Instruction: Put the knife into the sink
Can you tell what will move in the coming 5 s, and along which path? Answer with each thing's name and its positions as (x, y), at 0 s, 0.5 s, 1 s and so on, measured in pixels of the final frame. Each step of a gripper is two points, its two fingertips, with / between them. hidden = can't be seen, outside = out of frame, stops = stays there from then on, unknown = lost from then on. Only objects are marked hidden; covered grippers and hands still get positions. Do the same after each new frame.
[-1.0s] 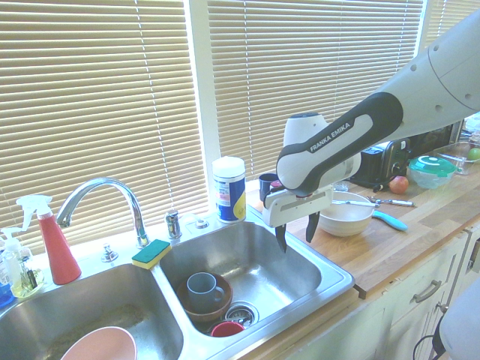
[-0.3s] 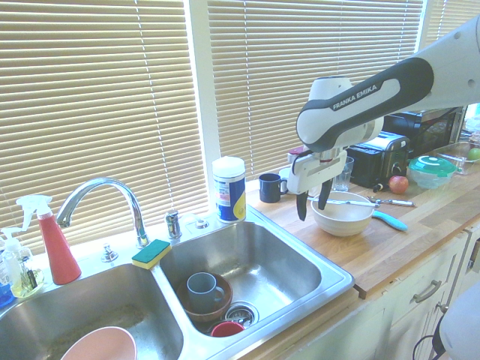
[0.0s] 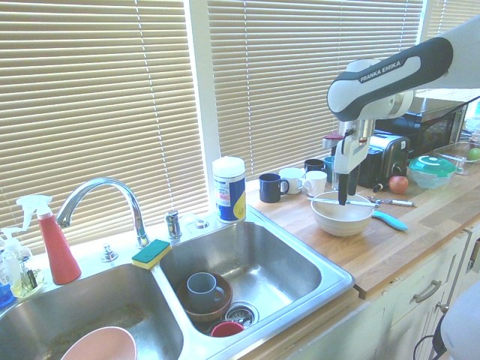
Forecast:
silver table knife: (343, 202) (343, 202) (343, 202) (343, 202) (343, 203) (341, 199) (320, 180) (269, 202) (248, 250) (248, 283) (245, 299)
black two-finger gripper: (343, 205)/(352, 195) (357, 205)/(364, 195) (356, 214)/(363, 202) (356, 212)/(362, 203) (358, 213)/(362, 205) (356, 210)/(361, 205) (332, 190)/(338, 187) (277, 214)/(283, 211) (254, 265)/(260, 262) (255, 299)/(261, 297) (253, 314)/(259, 312)

